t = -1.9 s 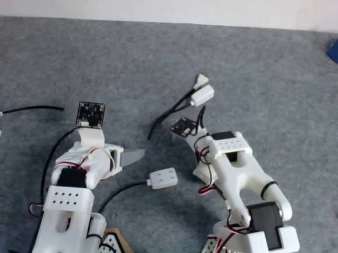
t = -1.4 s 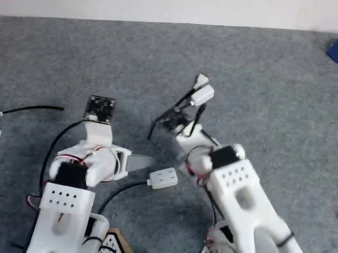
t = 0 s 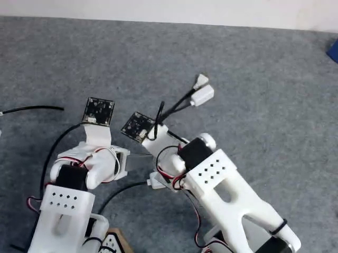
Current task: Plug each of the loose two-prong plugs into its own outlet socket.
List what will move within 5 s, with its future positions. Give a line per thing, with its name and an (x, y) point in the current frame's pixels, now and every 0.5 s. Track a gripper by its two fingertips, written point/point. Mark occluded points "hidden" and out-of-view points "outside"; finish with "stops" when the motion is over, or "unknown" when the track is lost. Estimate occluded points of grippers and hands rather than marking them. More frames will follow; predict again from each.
left gripper: (105, 159)/(154, 158) (107, 161)/(157, 162) (109, 162)/(159, 164) (97, 157)/(144, 151) (101, 159)/(149, 155) (92, 157)/(137, 145) stops
right gripper: (174, 173)/(168, 179) (177, 169)/(171, 175) (180, 166)/(173, 172) (168, 171)/(162, 178) (170, 170)/(164, 176) (170, 174)/(165, 180) (166, 176)/(160, 182) (164, 173)/(158, 179) stops

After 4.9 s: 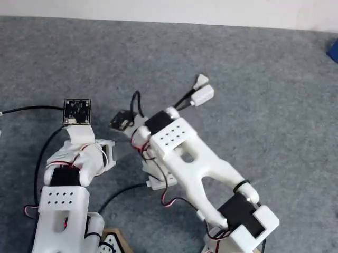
white outlet socket with black cord: (163, 180) (161, 179) (161, 179) (161, 178) (161, 178) (161, 178) (161, 178) (162, 178) (164, 176) (164, 172) (172, 140)
white two-prong plug with black cord: hidden hidden hidden hidden (159, 172) (159, 172) (159, 172) (160, 170) (166, 158) (157, 155) (158, 131)
left gripper: (91, 157)/(136, 143) (91, 157)/(136, 143) (91, 157)/(136, 144) (92, 158)/(137, 145) (100, 160)/(145, 155) (112, 167)/(151, 183) (127, 177)/(158, 205) (142, 182)/(167, 215) (154, 174)/(168, 210) (155, 168)/(162, 190) (98, 137)/(104, 149)
right gripper: (166, 172)/(160, 178) (162, 171)/(156, 177) (162, 170)/(155, 176) (162, 168)/(154, 175) (237, 120)/(223, 126) (257, 141)/(236, 148) (248, 168)/(223, 173) (245, 171)/(219, 174) stops

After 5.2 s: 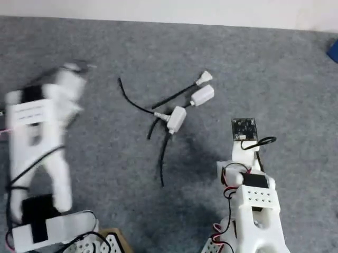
white outlet socket with black cord: (176, 119) (176, 119) (176, 119) hidden hidden hidden hidden (24, 136) (26, 134) (29, 131) (30, 131)
white two-prong plug with black cord: (161, 116) (161, 116) (161, 116) (148, 108) (136, 100) (126, 94) hidden hidden hidden (14, 126) (14, 126)
white outlet socket with black cord: (202, 95) (202, 95) (202, 95) (202, 95) (202, 95) (202, 95) (202, 95) (202, 95) (202, 95) (202, 95) (208, 104)
left gripper: (59, 118)/(67, 126) (46, 126)/(53, 138) (128, 104)/(134, 114) (132, 102)/(139, 113) (135, 99)/(143, 112) (117, 95)/(126, 109) (37, 105)/(49, 115) (11, 121)/(30, 128) (65, 114)/(83, 121) (157, 95)/(166, 103) (190, 91)/(196, 100)
right gripper: (245, 173)/(218, 176) (245, 173)/(218, 176) (265, 170)/(242, 169) (263, 171)/(240, 171) (261, 173)/(238, 172) (259, 174)/(234, 174) (256, 173)/(232, 173) (256, 173)/(231, 173) (256, 173)/(231, 174) (255, 174)/(230, 175) (253, 175)/(228, 176)

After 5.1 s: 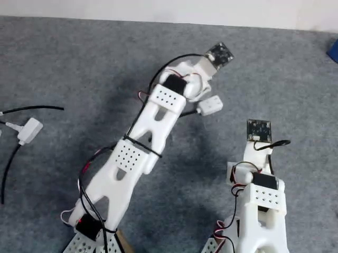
white outlet socket with black cord: (210, 106) (211, 106) (210, 105) (204, 98) (212, 104) (220, 111) (220, 111) (219, 110) (201, 122) (174, 154) (139, 158)
left gripper: (193, 91)/(200, 100) (199, 100)/(205, 111) (199, 102)/(205, 115) (190, 99)/(197, 111) (197, 103)/(204, 116) (204, 108)/(211, 121) (201, 106)/(208, 120) (203, 107)/(210, 122) (190, 119)/(195, 135) (166, 148)/(170, 165) (127, 153)/(132, 169)
right gripper: (253, 175)/(228, 177) (253, 174)/(228, 176) (253, 174)/(228, 176) (253, 174)/(228, 176) (253, 174)/(228, 176) (253, 174)/(228, 176) (253, 174)/(228, 176) (253, 174)/(228, 176) (252, 174)/(227, 176) (249, 174)/(223, 176) (246, 175)/(220, 177)

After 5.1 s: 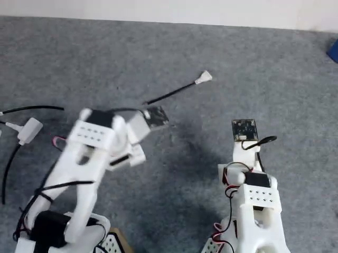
white outlet socket with black cord: (132, 157) (143, 165) (154, 173) (147, 170) (133, 162) (136, 162) (144, 166) stops
left gripper: (119, 153)/(124, 169) (132, 159)/(136, 176) (146, 166)/(148, 183) (137, 163)/(140, 180) (121, 157)/(125, 174) (125, 157)/(130, 174) (140, 157)/(144, 172) (128, 131)/(135, 145) (110, 114)/(120, 124) (96, 119)/(108, 124) (97, 121)/(108, 125)
right gripper: (245, 175)/(219, 178) (245, 175)/(219, 178) (245, 175)/(219, 178) (245, 175)/(219, 178) (245, 175)/(219, 178) (245, 175)/(219, 178) (245, 175)/(219, 178) (244, 166)/(220, 170) (231, 134)/(208, 135) (206, 82)/(183, 76) (206, 81)/(183, 66)

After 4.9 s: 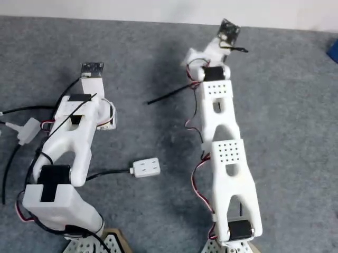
white two-prong plug with black cord: (203, 78) (203, 78) (203, 77) (201, 74) (199, 73) (198, 72) (198, 72) (198, 72) (195, 77) (192, 83) (189, 89)
right gripper: (206, 80)/(182, 63) (205, 83)/(183, 74) (204, 82)/(188, 76) (206, 80)/(193, 74) (204, 81)/(185, 83) (203, 82)/(185, 84) (202, 83)/(187, 81) (201, 83)/(189, 79) (198, 88)/(186, 83) (194, 93)/(182, 90) (190, 98)/(178, 97)

